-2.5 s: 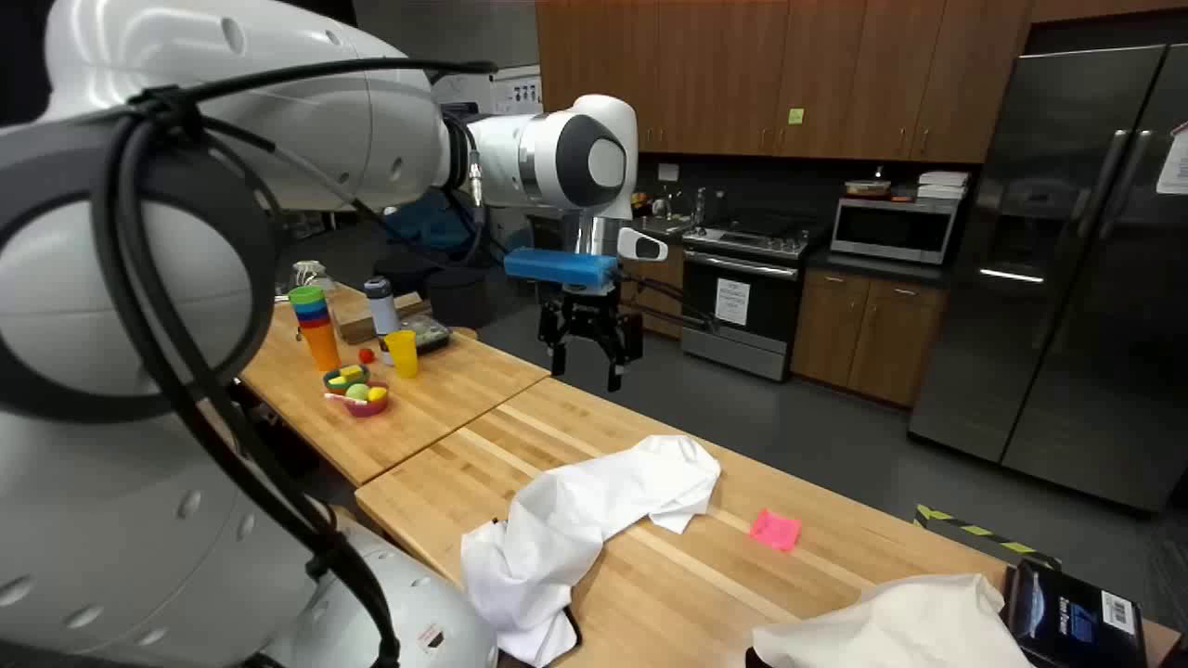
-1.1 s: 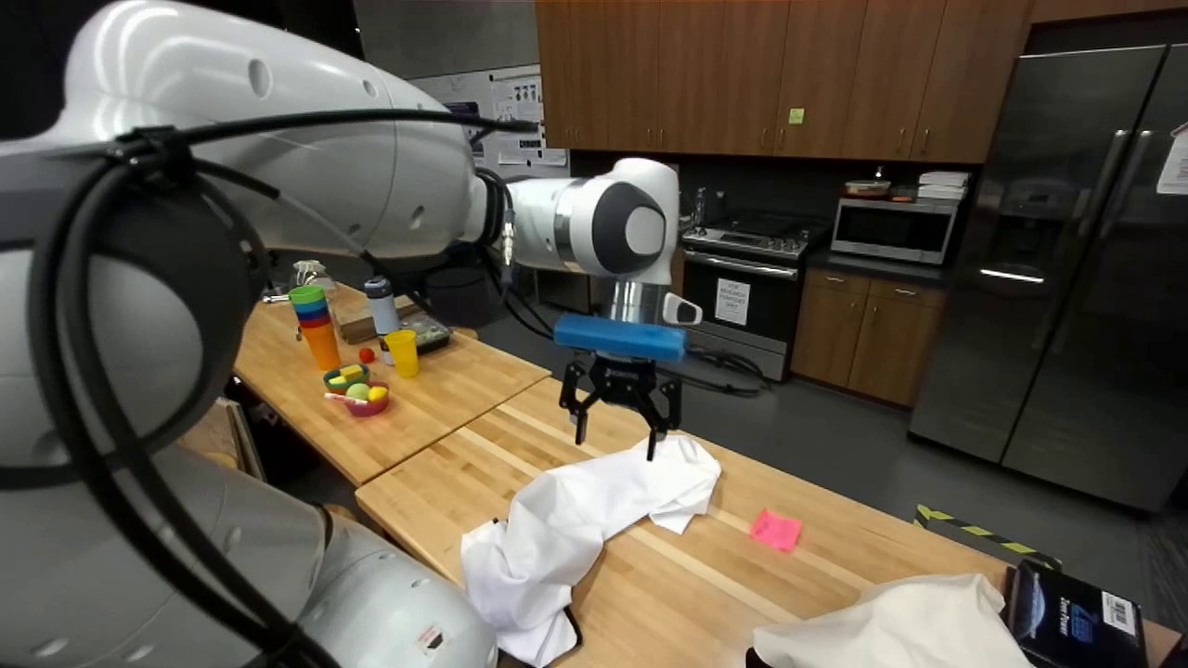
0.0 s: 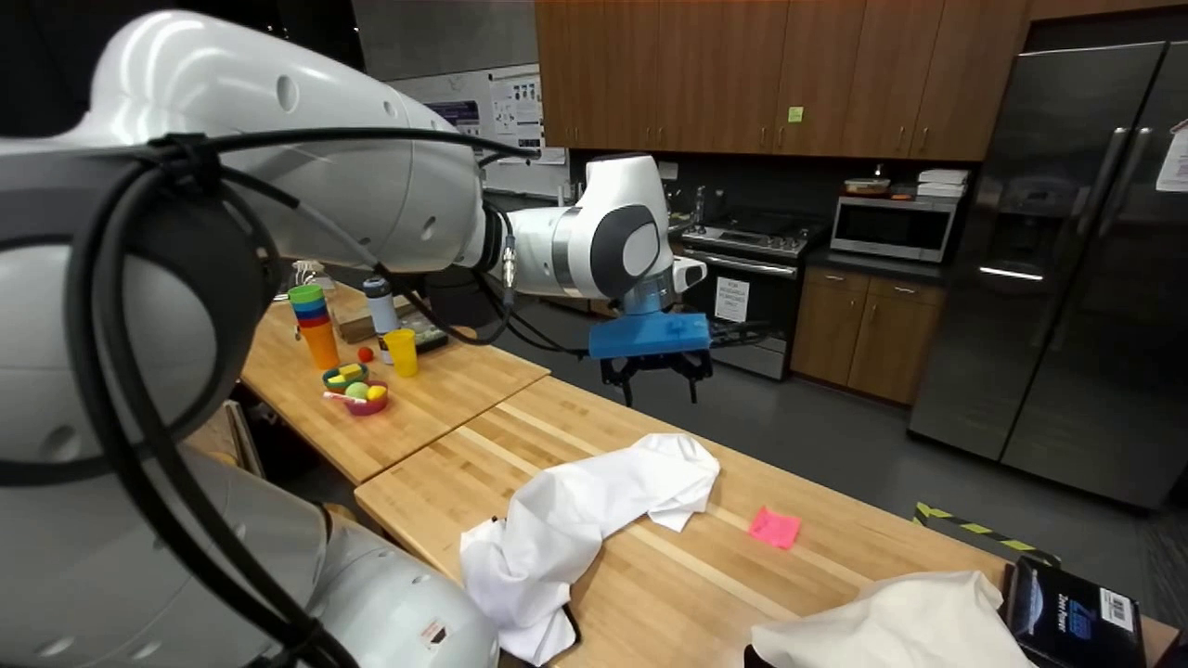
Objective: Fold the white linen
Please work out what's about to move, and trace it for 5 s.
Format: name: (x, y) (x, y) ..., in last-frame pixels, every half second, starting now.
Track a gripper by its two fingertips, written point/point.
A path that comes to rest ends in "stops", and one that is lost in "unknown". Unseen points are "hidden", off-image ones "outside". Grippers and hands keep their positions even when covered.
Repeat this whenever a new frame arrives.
gripper: (692, 404)/(634, 408) (655, 404)/(603, 406) (617, 389)/(571, 394) (641, 399)/(595, 404) (607, 413)/(561, 407) (620, 391)/(574, 390) (619, 394)/(573, 392) stops

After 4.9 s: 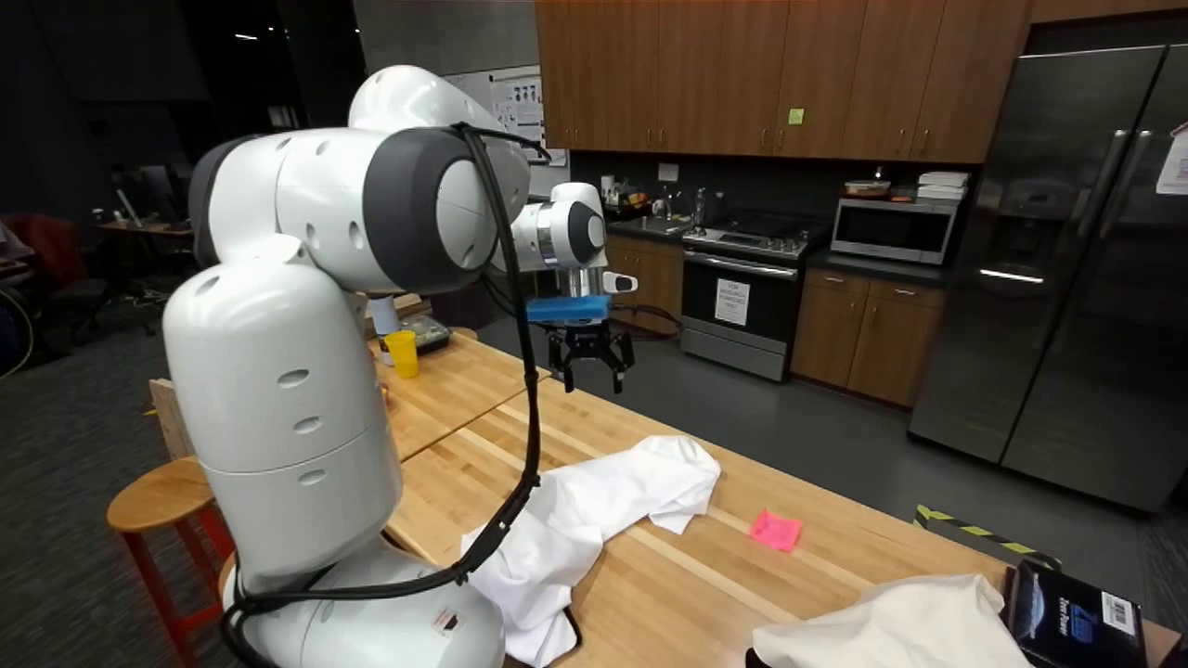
gripper: (618, 395)/(573, 394) (602, 414)/(572, 408) (655, 414)/(627, 414) (654, 400)/(625, 398) (668, 384)/(629, 385) (668, 383)/(629, 385) (652, 387)/(616, 389) (607, 389)/(580, 392) (575, 412)/(555, 416) (567, 437)/(546, 444) (567, 438)/(545, 444)

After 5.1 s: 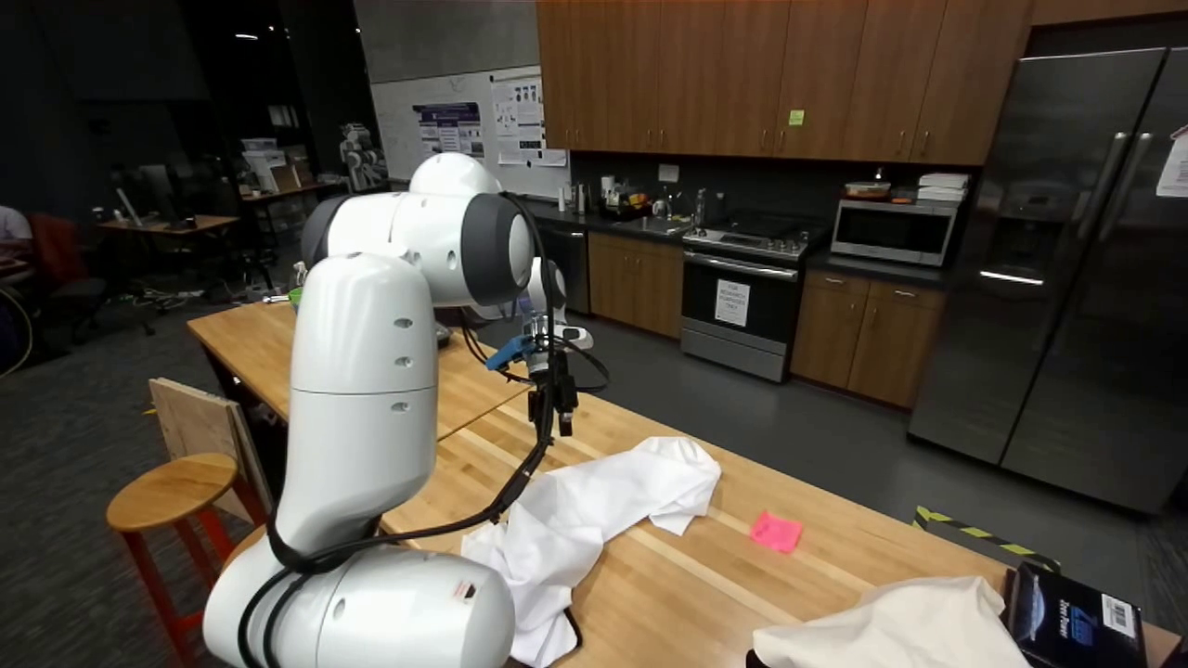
gripper: (567, 438)/(545, 444) (567, 438)/(545, 444) (568, 433)/(546, 440) (567, 402)/(543, 409) (511, 418)/(484, 410) (499, 433)/(468, 424) (505, 436)/(467, 434) (539, 465)/(496, 473) (561, 501)/(514, 507) (543, 520)/(506, 520) (500, 516)/(491, 514)

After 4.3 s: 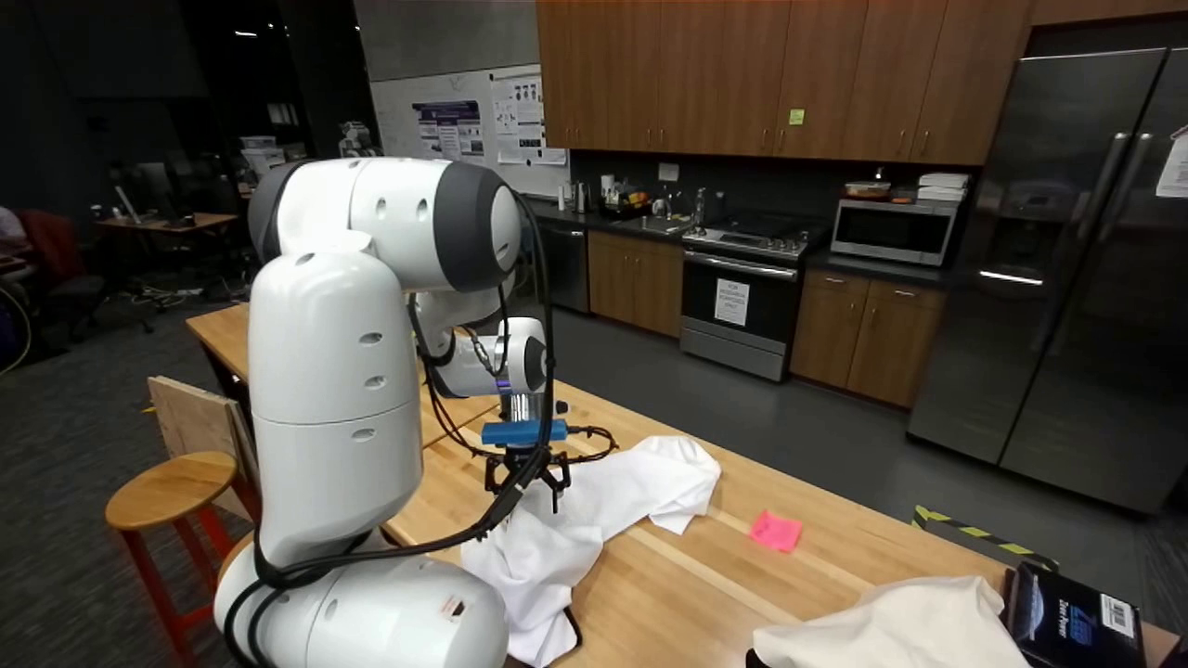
white linen cloth: (575, 527) (569, 523) (563, 518) (554, 494) (550, 461) (546, 418) (516, 381) (508, 371) (530, 366) (580, 389) (608, 433)
gripper: (555, 513)/(509, 515) (522, 521)/(500, 519) (484, 504)/(483, 504) (480, 461)/(480, 461) (503, 374)/(502, 374) (508, 296)/(508, 296) (480, 244)/(480, 244) (469, 226)/(468, 227) (519, 227)/(519, 227) (604, 251)/(604, 251) (636, 320)/(636, 320)

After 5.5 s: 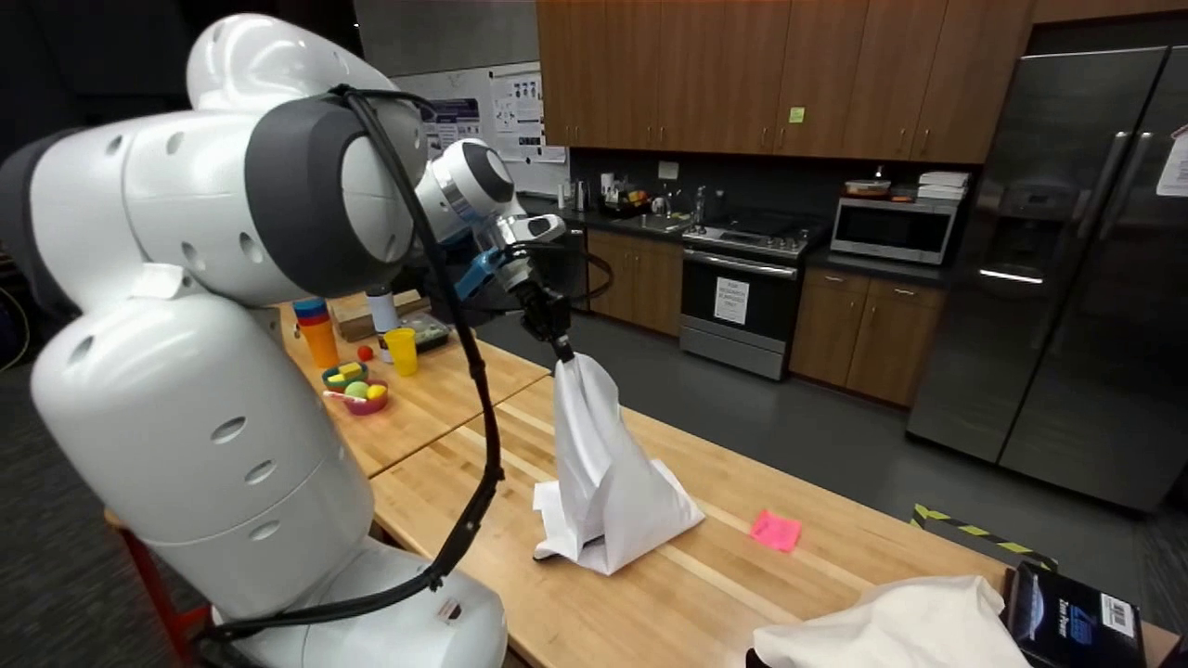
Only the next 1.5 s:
white linen cloth: (611, 481) (592, 499) stops
gripper: (573, 363)/(572, 363) (519, 392)/(519, 392) (526, 426)/(522, 426) (528, 428)/(519, 429)

